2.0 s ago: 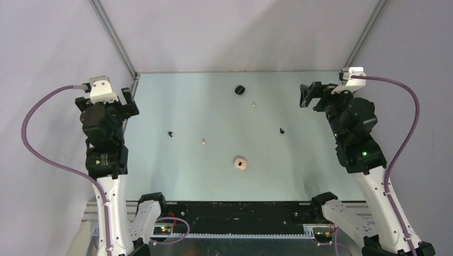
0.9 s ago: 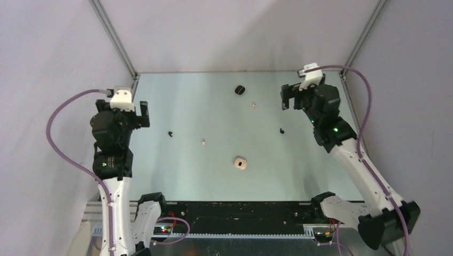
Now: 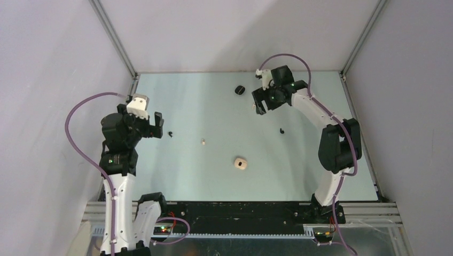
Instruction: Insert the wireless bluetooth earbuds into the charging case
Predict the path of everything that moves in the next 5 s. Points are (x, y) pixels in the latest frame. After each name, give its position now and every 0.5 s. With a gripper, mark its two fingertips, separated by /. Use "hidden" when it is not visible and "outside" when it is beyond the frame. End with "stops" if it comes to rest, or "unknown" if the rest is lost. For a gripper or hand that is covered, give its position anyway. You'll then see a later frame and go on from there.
robot's right gripper: (257, 113)/(270, 106) (243, 161)/(247, 148) (241, 168)/(244, 158) (241, 163)/(244, 157) (241, 166)/(245, 161) (240, 166)/(244, 162) (238, 169)/(240, 166) (239, 158)/(240, 157) (244, 168)/(238, 151) (246, 175)/(231, 161) (246, 169)/(229, 159)

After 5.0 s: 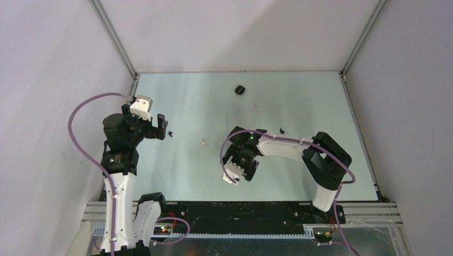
pale pink charging case: hidden hidden hidden hidden hidden hidden hidden hidden hidden (240, 133) (220, 165)
robot's left gripper: (145, 115)/(167, 121) (145, 115)/(167, 121) (147, 115)/(168, 121) (180, 111)/(196, 119) (227, 113)/(238, 118) (238, 116)/(247, 120) (242, 119)/(249, 122) (247, 123)/(248, 124) (245, 121)/(247, 122) (246, 114)/(247, 117) (224, 107)/(231, 119)
robot's right gripper: (245, 169)/(229, 159) (242, 170)/(228, 163) (239, 171)/(230, 164) (242, 147)/(239, 136) (247, 130)/(250, 118) (246, 127)/(250, 115) (245, 128)/(248, 116) (243, 131)/(248, 114) (251, 126)/(258, 104) (256, 128)/(257, 115) (255, 148)/(257, 130)

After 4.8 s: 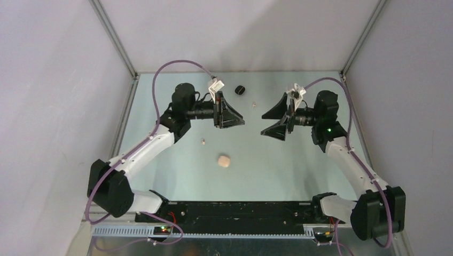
pale pink charging case: (224, 161) (215, 172) (214, 173) hidden hidden (216, 166) (219, 169) (221, 172) stops
robot's left gripper: (243, 117)/(244, 122) (187, 103)/(200, 115) (159, 107)/(178, 116) (155, 107)/(175, 115) (154, 107)/(174, 115) (155, 108)/(174, 115) stops
robot's right gripper: (260, 132)/(261, 117) (241, 164)/(242, 146) (220, 176)/(219, 157) (213, 178)/(208, 159) (211, 178)/(207, 158) (207, 165)/(207, 146) (211, 160)/(214, 141) (220, 163)/(222, 144) (227, 172)/(227, 154) (234, 179)/(232, 159) (226, 181)/(224, 161)

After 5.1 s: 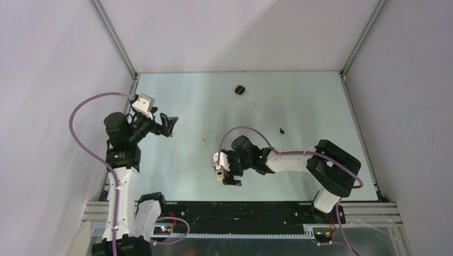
pale pink charging case: (222, 174) (222, 175) (222, 176) (223, 171) (233, 141) (241, 129) (238, 136) (236, 140) (235, 143) (235, 143) (232, 136)
robot's left gripper: (158, 108)/(177, 117) (158, 108)/(177, 117) (158, 108)/(177, 117) (162, 109)/(180, 119) (201, 108)/(211, 121) (226, 130)/(228, 142) (233, 140)/(233, 150) (234, 145)/(234, 149) stops
robot's right gripper: (225, 183)/(222, 164) (224, 185)/(222, 167) (223, 182)/(221, 169) (225, 179)/(223, 168) (235, 142)/(236, 130) (243, 134)/(245, 122) (239, 142)/(240, 130) (236, 146)/(236, 134) (236, 147)/(235, 135) (236, 148)/(235, 135) (239, 151)/(239, 130)

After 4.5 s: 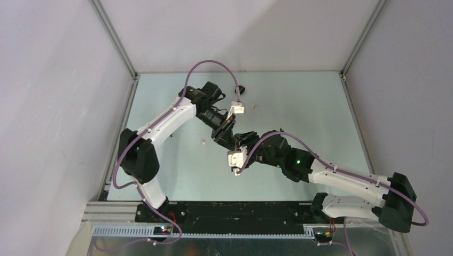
pale pink charging case: (235, 143) (232, 135) (229, 128) (228, 124) (229, 124) (229, 126) (229, 129) (227, 134) (227, 138) (218, 131) (212, 130)
robot's left gripper: (235, 147)/(235, 150) (236, 146)/(236, 149) (228, 127)/(229, 132) (231, 128)/(232, 132) (232, 129)/(234, 133) (231, 130)/(232, 135) (230, 133)/(231, 138) (229, 140)/(229, 144) (228, 144)/(228, 148) (223, 138)/(223, 143) (214, 134)/(214, 139)
robot's right gripper: (236, 148)/(235, 136) (241, 151)/(240, 129) (245, 133)/(250, 108) (233, 135)/(237, 113) (231, 127)/(239, 107) (236, 122)/(245, 101) (237, 127)/(244, 106) (232, 134)/(236, 116) (232, 134)/(235, 118) (238, 124)/(245, 104) (246, 99)/(258, 87)

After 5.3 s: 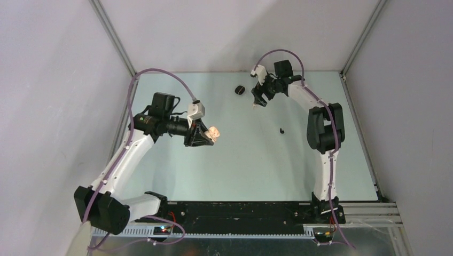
pale pink charging case: (212, 134) (211, 139) (210, 140) (210, 140) (210, 140) (212, 135) (216, 119) (221, 111) (202, 111) (194, 123) (195, 126)
pale pink earbud: (254, 105) (254, 105) (254, 105) (254, 105) (254, 105) (254, 105) hidden (247, 145) (248, 185) stops
robot's left gripper: (214, 138)/(214, 143) (212, 145)/(212, 149) (211, 145)/(211, 149) (211, 145)/(211, 149) (211, 145)/(211, 149) (212, 143)/(212, 147) (217, 125)/(219, 128) (224, 115)/(226, 119) (205, 114)/(207, 118) (197, 126)/(199, 130) (198, 130)/(200, 134)
robot's right gripper: (255, 103)/(262, 90) (258, 107)/(260, 95) (257, 107)/(257, 96) (255, 108)/(254, 101) (255, 107)/(255, 104) (255, 107)/(254, 105) (261, 102)/(261, 99) (249, 107)/(250, 103) (258, 125)/(261, 113) (257, 180)/(251, 168) (251, 187)/(245, 180)

